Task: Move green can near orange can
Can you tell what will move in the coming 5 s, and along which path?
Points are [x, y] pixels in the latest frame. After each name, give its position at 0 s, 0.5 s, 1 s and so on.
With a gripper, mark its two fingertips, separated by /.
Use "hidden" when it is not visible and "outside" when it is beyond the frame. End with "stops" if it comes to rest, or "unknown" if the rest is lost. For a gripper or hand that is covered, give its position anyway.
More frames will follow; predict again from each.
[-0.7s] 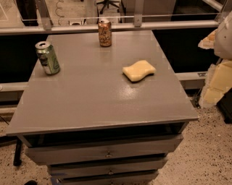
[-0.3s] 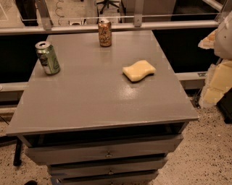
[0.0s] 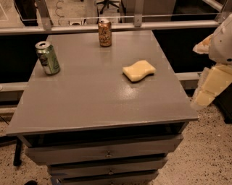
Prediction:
robot gripper: [195, 107]/[194, 50] [152, 108]/[160, 58] [120, 103]/[135, 58] [103, 98]/[122, 55] [92, 94]/[112, 53] [78, 86]/[99, 48] [67, 79]/[87, 45] [56, 75]/[75, 42] [42, 73]/[62, 42] [32, 68]/[47, 46] [37, 66]/[47, 50]

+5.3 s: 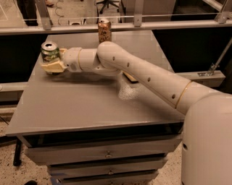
green can: [51, 58] [68, 52] [83, 47] [94, 44] [105, 40] [121, 37] [125, 35] [121, 34] [117, 34] stops
robot gripper: [42, 66]/[51, 51] [58, 60]/[67, 45] [72, 55]/[82, 40] [84, 51]/[94, 37] [96, 48]/[105, 34] [112, 44]/[121, 32] [118, 42]/[125, 30] [113, 39]/[121, 28] [109, 38]/[117, 28] [108, 40]/[118, 27] [106, 44]/[121, 25]

